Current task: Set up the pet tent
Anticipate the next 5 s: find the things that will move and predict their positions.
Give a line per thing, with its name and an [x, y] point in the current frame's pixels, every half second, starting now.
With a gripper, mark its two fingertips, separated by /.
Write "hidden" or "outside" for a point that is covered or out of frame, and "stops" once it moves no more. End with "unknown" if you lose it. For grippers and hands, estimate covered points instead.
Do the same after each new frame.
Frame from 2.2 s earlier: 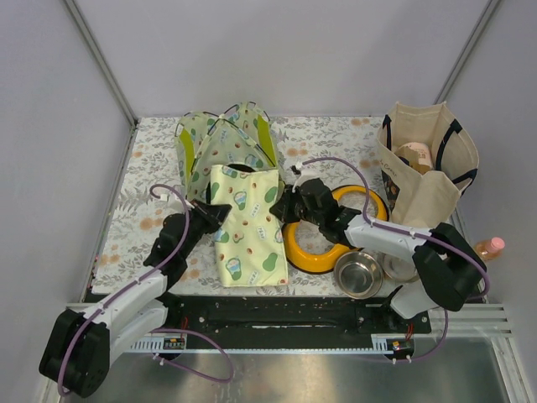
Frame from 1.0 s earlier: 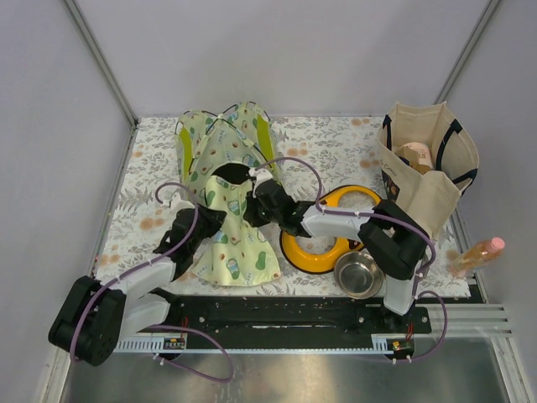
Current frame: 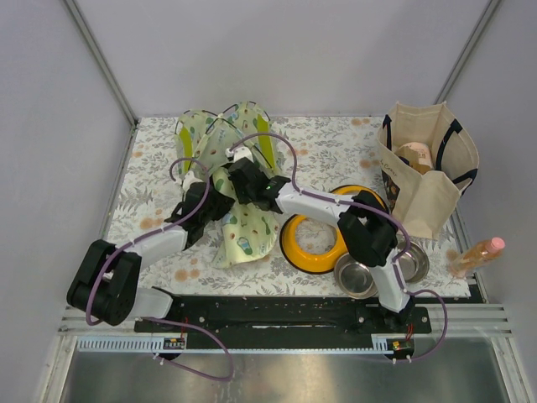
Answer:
green patterned pet tent: [228, 153] [232, 151] [235, 152] [238, 153] [239, 154] [239, 153] [241, 150] stops
green patterned cushion mat: [243, 220] [250, 214] [250, 215] [247, 216] [248, 215] [249, 213] [251, 198] [252, 185] stops
robot's left gripper: [232, 201]/[233, 200] [232, 189]/[233, 189] [229, 195]/[235, 190] [220, 196]/[242, 183] [213, 214]/[237, 204] [233, 220]/[234, 219] [240, 197]/[241, 196] [237, 185]/[237, 185] [231, 188]/[249, 177] [209, 186]/[231, 178] [194, 179]/[218, 175]
robot's right gripper: [241, 193]/[244, 192] [252, 201]/[275, 194] [264, 232]/[288, 226] [269, 243]/[292, 237] [268, 252]/[288, 244] [263, 271]/[279, 262] [249, 241]/[267, 233] [246, 221]/[260, 216] [248, 220]/[268, 212] [255, 221]/[277, 210] [227, 197]/[248, 183]

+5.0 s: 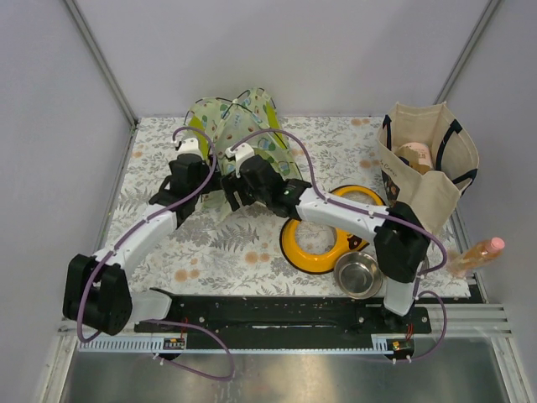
green patterned pet tent: [242, 147] [241, 146] [239, 145] [240, 145] [243, 147] [241, 163] [233, 183] [228, 188] [228, 188] [223, 188] [214, 190]
green patterned cushion mat: [250, 181] [248, 176] [246, 169] [248, 168] [252, 170] [255, 185] [253, 203] [251, 207] [250, 206] [245, 205] [239, 202]
robot's left gripper: [194, 179]/[218, 175] [210, 165]/[211, 165] [214, 166]/[214, 166] [217, 167]/[218, 167] [218, 173]/[229, 173] [230, 180]/[230, 180] [226, 218]/[226, 218] [226, 222]/[226, 222] stops
robot's right gripper: [228, 197]/[248, 183] [248, 189]/[248, 189] [239, 172]/[239, 172] [242, 175]/[260, 168] [255, 177]/[276, 176] [255, 215]/[274, 215] [269, 209]/[289, 212] [262, 196]/[277, 209] [258, 191]/[266, 201] [254, 196]/[254, 196] [243, 198]/[243, 198]

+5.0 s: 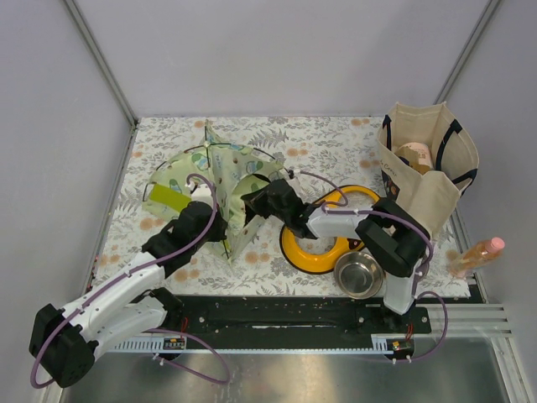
green patterned pet tent: [215, 190] [210, 193] [211, 194] [211, 194] [211, 194] [211, 189] [208, 183] [199, 179] stops
green patterned cushion mat: [239, 202] [235, 202] [236, 203] [236, 203] [236, 203] [233, 200] [228, 195] [219, 192] stops
yellow double bowl holder: [334, 229] [334, 229] [334, 229] [334, 229] [334, 229] [334, 229] [334, 229] [334, 229] [334, 229] [326, 222] [316, 202]
robot's left gripper: [226, 224]/[226, 224] [226, 224]/[226, 224] [222, 227]/[229, 227] [219, 226]/[228, 226] [205, 217]/[231, 214] [214, 201]/[219, 201] [186, 181]/[186, 181] [168, 179]/[194, 175] [177, 176]/[204, 175] [178, 185]/[205, 185] [180, 190]/[207, 190]
robot's right gripper: [243, 198]/[243, 198] [245, 214]/[245, 215] [248, 196]/[263, 204] [242, 204]/[246, 205] [244, 214]/[251, 215] [273, 202]/[295, 205] [322, 232]/[347, 234] [315, 244]/[339, 243] [288, 232]/[309, 230] [284, 236]/[289, 236] [276, 220]/[281, 219]

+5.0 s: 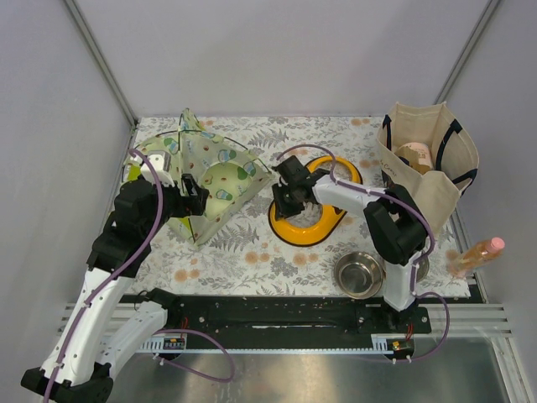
steel bowl: [358, 275] [358, 275] [358, 275] [358, 275] [362, 277] [340, 246] [310, 212] [305, 206] stops
robot's right gripper: [277, 219]/[282, 218] [291, 209]/[317, 207] [336, 273]/[354, 273] [331, 276]/[346, 275] [337, 282]/[339, 281] [327, 249]/[327, 249] [301, 206]/[301, 206] [296, 196]/[296, 196] [293, 202]/[293, 202] [289, 211]/[300, 207] [306, 217]/[328, 212]

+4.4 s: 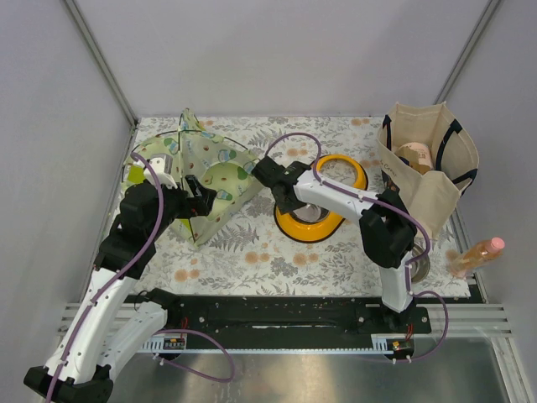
steel bowl: [405, 261] [405, 261] [405, 261] [405, 261] [397, 258] [377, 232] [350, 181] [341, 170] stops
robot's right gripper: [290, 210]/[299, 206] [298, 216]/[319, 210] [366, 242]/[389, 247] [373, 248]/[388, 253] [382, 255]/[382, 255] [356, 222]/[356, 222] [338, 169]/[338, 169] [331, 163]/[331, 163] [329, 165]/[329, 165] [323, 167]/[333, 166] [323, 180]/[338, 181]

